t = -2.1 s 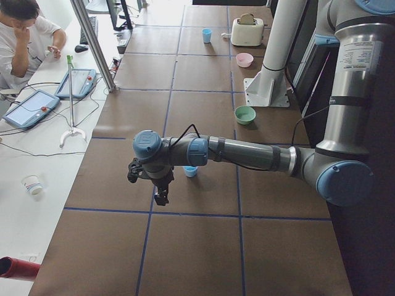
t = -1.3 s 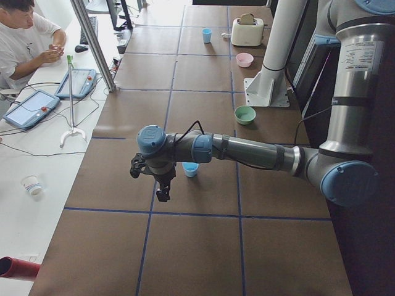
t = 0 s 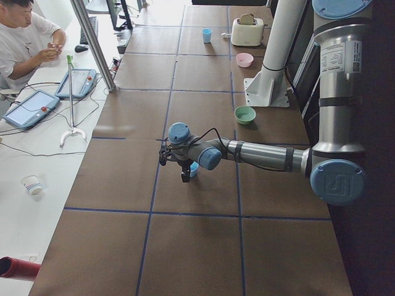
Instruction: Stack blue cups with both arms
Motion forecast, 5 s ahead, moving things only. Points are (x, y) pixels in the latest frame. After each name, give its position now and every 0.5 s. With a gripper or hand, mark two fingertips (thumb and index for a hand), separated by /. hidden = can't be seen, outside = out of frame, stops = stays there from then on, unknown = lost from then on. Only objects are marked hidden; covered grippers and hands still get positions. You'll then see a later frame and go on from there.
light blue cup: (191, 168) (191, 168) hidden hidden hidden hidden (199, 85) stops
left gripper: (186, 182)/(186, 178) (188, 184)/(189, 180) (186, 165)/(186, 162) (180, 131)/(180, 129) (185, 115)/(186, 113) (193, 102)/(193, 99) (199, 88)/(199, 86) (195, 83)/(196, 81) (190, 81)/(192, 78) (186, 79)/(187, 77) (182, 78)/(183, 76)
right gripper: outside outside outside outside outside outside (194, 9)/(194, 7) (194, 12)/(195, 10) (197, 17)/(197, 16) (200, 24)/(201, 22) (204, 29)/(204, 27)
hand on the left: (56, 49)/(61, 51) (50, 46)/(55, 49) (37, 37)/(39, 38) (21, 23)/(17, 20) stops

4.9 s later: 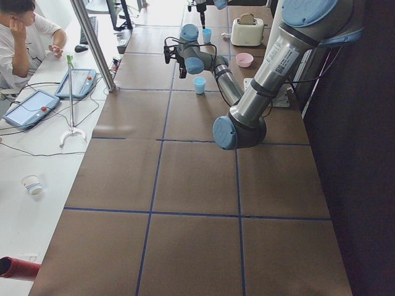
light blue cup: (207, 36) (207, 36) (205, 36) (201, 36) (198, 37) (196, 37) hidden (200, 83) stops
left gripper: (182, 78)/(183, 76) (182, 78)/(183, 76) (182, 78)/(183, 77) (181, 79)/(182, 77) (180, 79)/(181, 77) (177, 81)/(178, 79) (173, 85)/(175, 83) (173, 86)/(174, 84) (172, 89)/(173, 87) (170, 93)/(171, 91) (160, 114)/(162, 112)
right gripper: (204, 29)/(204, 27) (206, 31)/(206, 29) (205, 32)/(205, 30) (201, 32)/(201, 31) (197, 33)/(197, 31) (196, 41)/(196, 39) (198, 58)/(198, 56) (199, 72)/(199, 70) (198, 72)/(198, 70) (195, 64)/(195, 61) (191, 48)/(191, 46)
hand on the left: (20, 22)/(16, 18) (21, 22)/(16, 19) (28, 27)/(26, 26) (40, 36)/(41, 36) (53, 45)/(56, 47) (59, 50)/(64, 53) stops

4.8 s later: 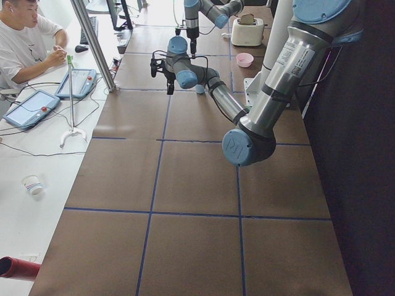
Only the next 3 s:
left gripper: (169, 95)/(170, 93) (146, 144)/(148, 142) (136, 187)/(138, 184) (135, 225)/(138, 220) (144, 215)/(147, 211) (154, 205)/(156, 202) (159, 203)/(161, 200)
right gripper: (193, 59)/(194, 56) (187, 31)/(188, 29) outside outside outside outside outside

